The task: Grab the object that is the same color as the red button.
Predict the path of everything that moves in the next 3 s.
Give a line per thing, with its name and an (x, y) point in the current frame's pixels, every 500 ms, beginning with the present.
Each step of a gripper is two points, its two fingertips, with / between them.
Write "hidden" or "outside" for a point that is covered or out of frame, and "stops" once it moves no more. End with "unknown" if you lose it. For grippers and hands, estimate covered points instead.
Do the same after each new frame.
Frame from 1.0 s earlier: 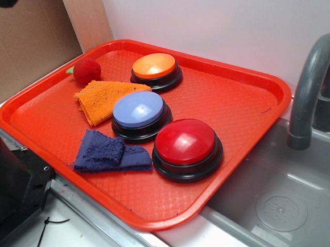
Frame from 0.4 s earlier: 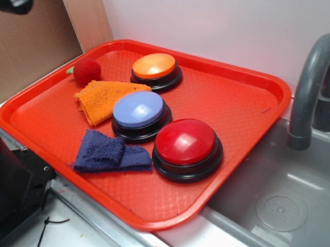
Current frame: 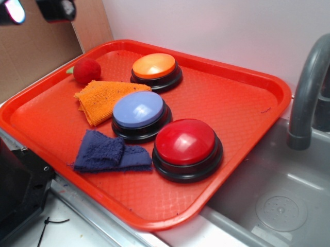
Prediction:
red plush fruit with green stem: (86, 72) (86, 72) (86, 72) (87, 71) (88, 71) (85, 53) (79, 34)
robot's right gripper: (18, 20)/(59, 17) (52, 46)/(91, 30) (67, 70)/(95, 51) (74, 83)/(97, 68) (77, 81)/(96, 70) (81, 63)/(102, 57) (81, 40)/(101, 38)

